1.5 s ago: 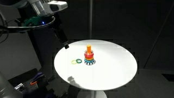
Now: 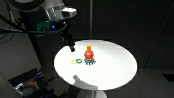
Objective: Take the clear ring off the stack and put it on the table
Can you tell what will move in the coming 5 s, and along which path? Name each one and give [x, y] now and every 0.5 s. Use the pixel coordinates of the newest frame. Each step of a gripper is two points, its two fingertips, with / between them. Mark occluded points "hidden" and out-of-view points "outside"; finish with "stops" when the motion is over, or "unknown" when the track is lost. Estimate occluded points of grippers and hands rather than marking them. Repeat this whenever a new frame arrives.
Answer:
gripper: [73, 52]/[68, 46] [80, 51]/[74, 46] [84, 50]/[77, 46] [86, 50]/[79, 46] [86, 51]/[80, 47] [87, 51]/[80, 47] [86, 52]/[80, 48] [88, 52]/[82, 49] [89, 53]/[82, 49] [90, 54]/[83, 51] [91, 55]/[84, 51]

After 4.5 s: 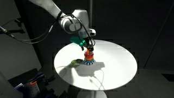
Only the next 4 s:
clear ring: [89, 52] [89, 52] [89, 52] [89, 52] [89, 52] [89, 49] [89, 44] [83, 40] [77, 51]
dark green ring: [79, 61] [79, 61] [79, 61] [79, 61] [79, 61] [79, 61] [79, 61] [78, 61] [71, 68]
gripper: [90, 54]/[83, 51] [91, 55]/[84, 51] [91, 54]/[85, 51] [92, 54]/[85, 52] [92, 54]/[86, 52] [93, 51]/[86, 49] [92, 46]/[85, 45] [87, 42]/[80, 40] [82, 44]/[75, 41]

